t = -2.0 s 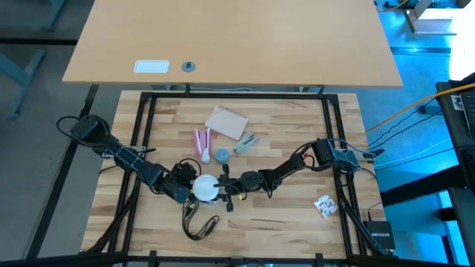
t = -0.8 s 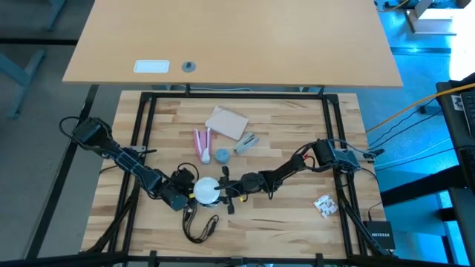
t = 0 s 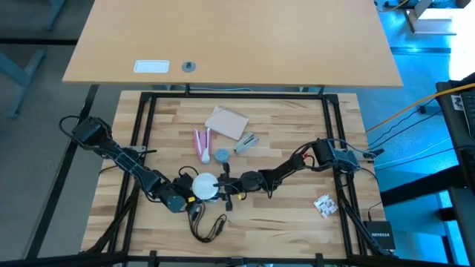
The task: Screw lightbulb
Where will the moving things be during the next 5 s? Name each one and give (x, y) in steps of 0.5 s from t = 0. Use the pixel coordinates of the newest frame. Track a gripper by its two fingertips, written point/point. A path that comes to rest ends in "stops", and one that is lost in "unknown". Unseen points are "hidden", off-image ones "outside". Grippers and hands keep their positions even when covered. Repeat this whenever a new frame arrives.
bundled black power cord: (205, 224) (205, 225) (206, 225) (206, 227) (207, 227) (209, 228) (211, 229) (213, 227) stops
robot's left gripper: (197, 196)/(202, 201) (198, 189)/(204, 195) (197, 178)/(203, 184) (201, 178)/(206, 185) (199, 181)/(205, 188) (196, 187)/(201, 193) (196, 191)/(202, 197) (198, 194)/(204, 200) (195, 185)/(201, 191) (199, 178)/(205, 184) (198, 180)/(204, 186)

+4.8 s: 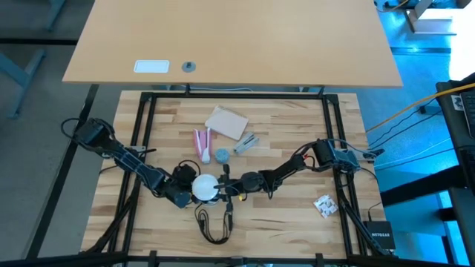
bundled black power cord: (214, 225) (216, 226) (219, 222) (222, 218) (222, 218) (222, 218) (223, 218) (223, 218) (223, 218) (223, 218) (227, 217)
robot's left gripper: (199, 179)/(205, 185) (196, 184)/(202, 190) (196, 190)/(202, 195) (197, 197)/(202, 203) (193, 186)/(199, 192) (198, 174)/(204, 181) (195, 177)/(202, 184) (195, 176)/(202, 182) (198, 178)/(204, 184) (197, 179)/(203, 186) (195, 186)/(201, 192)

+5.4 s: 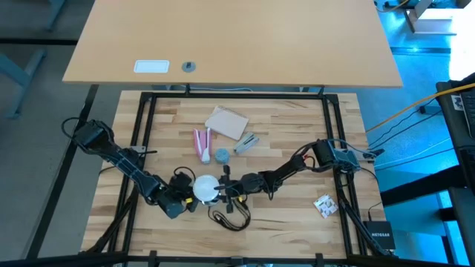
robot's left gripper: (196, 192)/(201, 197) (197, 190)/(203, 195) (195, 178)/(202, 183) (195, 181)/(202, 186) (195, 186)/(201, 191) (198, 193)/(204, 197) (198, 193)/(204, 197) (199, 190)/(205, 194) (195, 179)/(202, 183) (197, 174)/(204, 179) (195, 182)/(202, 186)

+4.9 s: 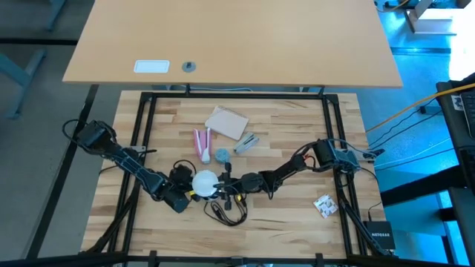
white globe lightbulb: (206, 184) (205, 183) (205, 182) (205, 181) (205, 183) (206, 187) (208, 193) (212, 199) (214, 202) (209, 197) (212, 199)
round silver lamp base: (210, 190) (210, 189) (210, 187) (209, 186) (210, 188) (210, 192) (213, 198) (216, 204) (217, 207) (214, 202) (215, 204)
bundled black power cord: (227, 211) (227, 210) (227, 209) (227, 209) (227, 209) (228, 210) (231, 212) (236, 213) (240, 214) (237, 209) (238, 210)
robot's left gripper: (195, 180)/(202, 185) (194, 186)/(201, 190) (194, 191)/(200, 195) (194, 191)/(200, 195) (194, 190)/(200, 195) (194, 191)/(199, 196) (194, 191)/(199, 196) (193, 191)/(199, 196) (198, 195)/(203, 201) stops
robot's right gripper: (206, 189)/(207, 181) (206, 189)/(207, 181) (206, 187)/(207, 179) (206, 188)/(207, 179) (206, 189)/(207, 180) (206, 193)/(206, 179) (209, 199)/(205, 185) (214, 208)/(208, 195) (216, 209)/(208, 196) (211, 203)/(206, 189) (213, 206)/(207, 193)

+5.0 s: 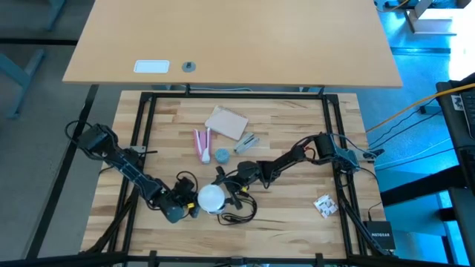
robot's left gripper: (200, 194)/(205, 200) (199, 191)/(205, 197) (201, 193)/(206, 199) (200, 199)/(205, 205) stops

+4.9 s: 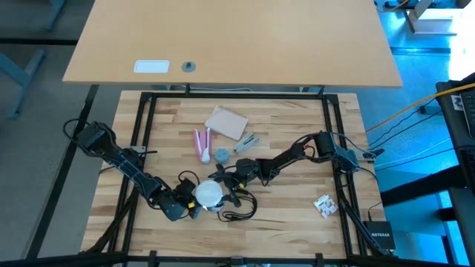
bundled black power cord: (238, 207) (238, 207) (238, 207) (237, 206) (237, 206) (237, 206) (236, 206) (236, 206) (233, 207) (229, 211) (229, 211)
robot's left gripper: (202, 202)/(202, 202) (202, 202)/(202, 202) (202, 201)/(202, 201) (202, 199)/(202, 199) (202, 198)/(203, 198) (203, 198)/(203, 198) (203, 197)/(203, 197) (203, 197)/(203, 197) (203, 191)/(203, 191) (203, 188)/(203, 188) (202, 202)/(202, 202)
robot's right gripper: (212, 201)/(207, 188) (219, 207)/(212, 196) (220, 200)/(213, 189) (222, 203)/(213, 193) (217, 199)/(210, 188) (214, 204)/(205, 192) (212, 204)/(204, 192) (210, 201)/(206, 194) stops

